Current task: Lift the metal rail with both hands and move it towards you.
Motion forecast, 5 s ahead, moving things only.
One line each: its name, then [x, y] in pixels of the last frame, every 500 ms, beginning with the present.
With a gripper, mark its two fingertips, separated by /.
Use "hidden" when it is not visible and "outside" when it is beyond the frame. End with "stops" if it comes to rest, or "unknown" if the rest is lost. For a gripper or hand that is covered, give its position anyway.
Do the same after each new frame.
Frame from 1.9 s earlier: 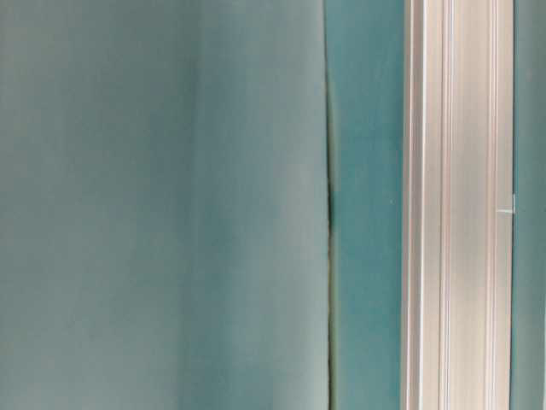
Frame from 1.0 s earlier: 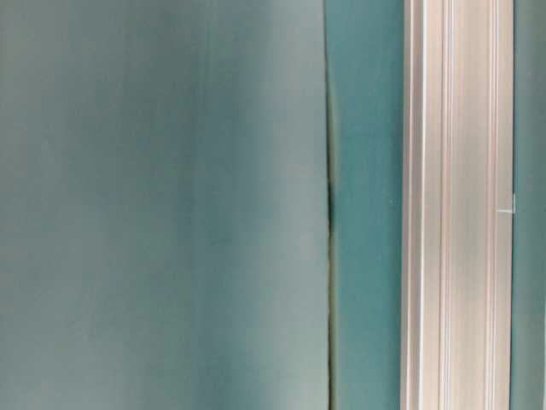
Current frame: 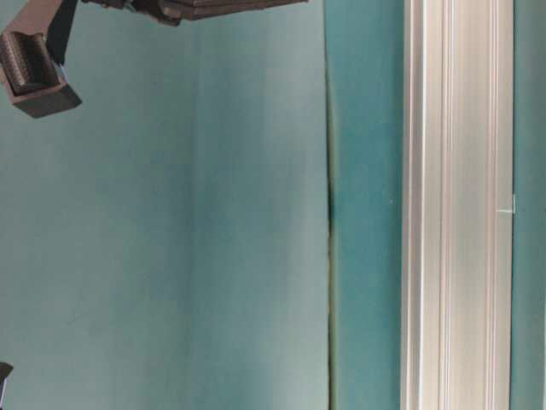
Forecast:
right gripper: [307, 1]/[286, 1] [318, 6]/[300, 3] [338, 7]/[321, 4] [382, 2]/[361, 1] [422, 2]/[404, 6] [445, 2]/[427, 10] [448, 2]/[435, 7] [449, 2]/[437, 5] outside outside outside

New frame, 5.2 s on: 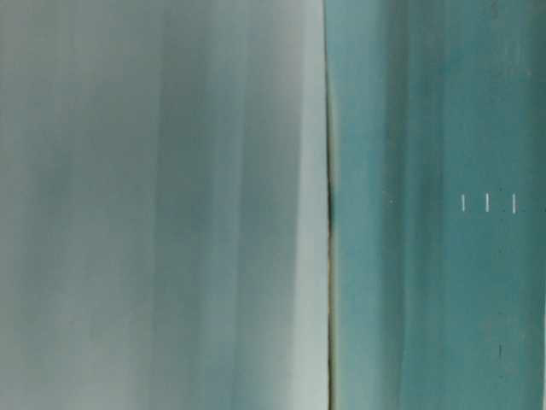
silver metal rail: hidden hidden hidden [157, 202] [330, 203] [409, 208] [453, 206] [482, 205] stops

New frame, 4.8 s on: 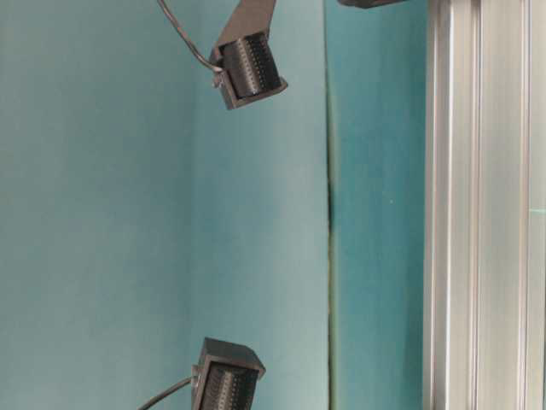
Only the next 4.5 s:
right gripper: outside [435, 0]/[423, 0] [304, 13]/[293, 8] outside outside outside outside outside outside outside

